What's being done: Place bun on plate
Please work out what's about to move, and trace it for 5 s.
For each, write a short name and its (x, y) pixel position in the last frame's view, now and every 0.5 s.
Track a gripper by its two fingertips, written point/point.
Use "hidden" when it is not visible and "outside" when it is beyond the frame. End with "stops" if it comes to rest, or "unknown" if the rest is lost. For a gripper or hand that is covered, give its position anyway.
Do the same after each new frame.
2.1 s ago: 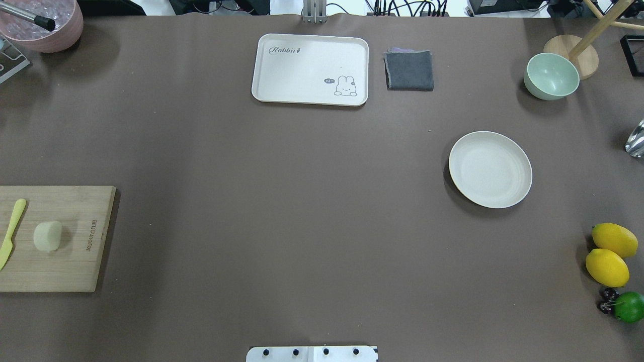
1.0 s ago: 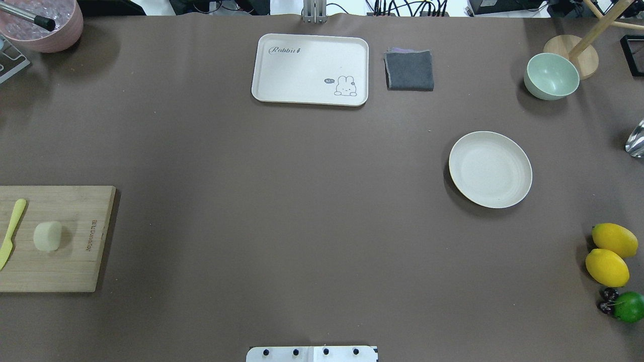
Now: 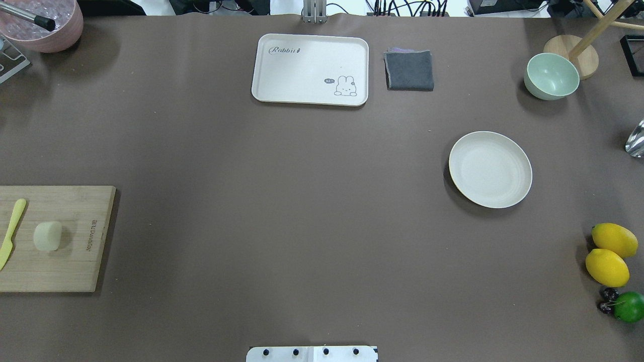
round white plate: (490, 169) (490, 169) (490, 169) (490, 169) (489, 170) (481, 177) (437, 150) (391, 163) (345, 179) (299, 194) (296, 195)
robot's right gripper: outside outside (581, 157)/(617, 162) (527, 162)/(557, 167) (517, 177)/(534, 181) (517, 181)/(520, 181) (475, 163)/(476, 164) (401, 173)/(402, 174) (341, 202)/(342, 203) (334, 206)/(350, 217) (364, 158)/(401, 180)

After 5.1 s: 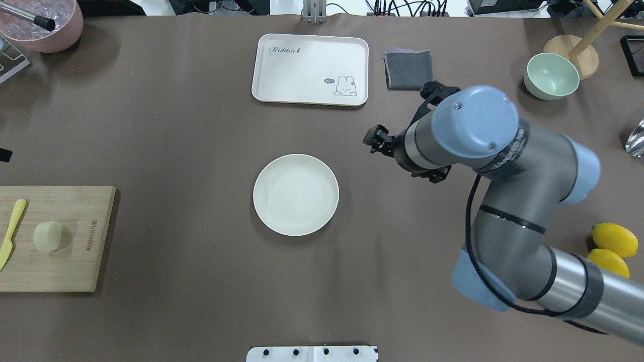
pale steamed bun: (47, 236) (47, 236) (47, 236) (47, 236) (48, 237) (56, 235) (79, 229) (177, 186) (266, 189) (294, 198) (294, 197)
robot's left gripper: outside/(10, 159) (11, 208)/(45, 216) (16, 220)/(48, 227) (31, 221)/(56, 228) (38, 226)/(61, 232) (47, 230)/(62, 234) (80, 223)/(82, 224) (175, 180)/(178, 180) (272, 185)/(275, 184) (292, 198)/(306, 197) (257, 175)/(292, 171)
robot's right gripper: (378, 150)/(415, 171) (471, 124)/(515, 136) (526, 119)/(570, 125) (535, 118)/(580, 124) (536, 119)/(581, 125) (540, 122)/(584, 128) (577, 125)/(623, 128) outside outside outside outside

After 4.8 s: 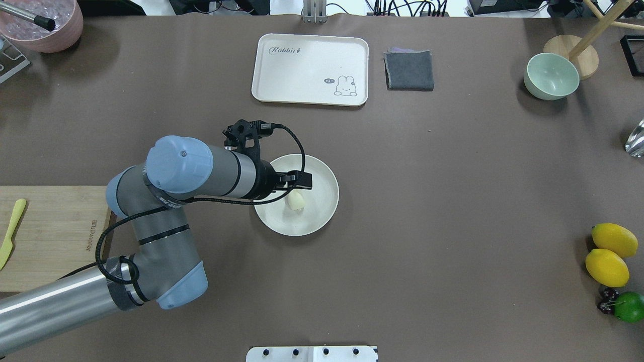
robot's left gripper: (277, 188)/(308, 185) (184, 144)/(221, 146) (21, 84)/(57, 96) outside outside outside outside outside outside stops

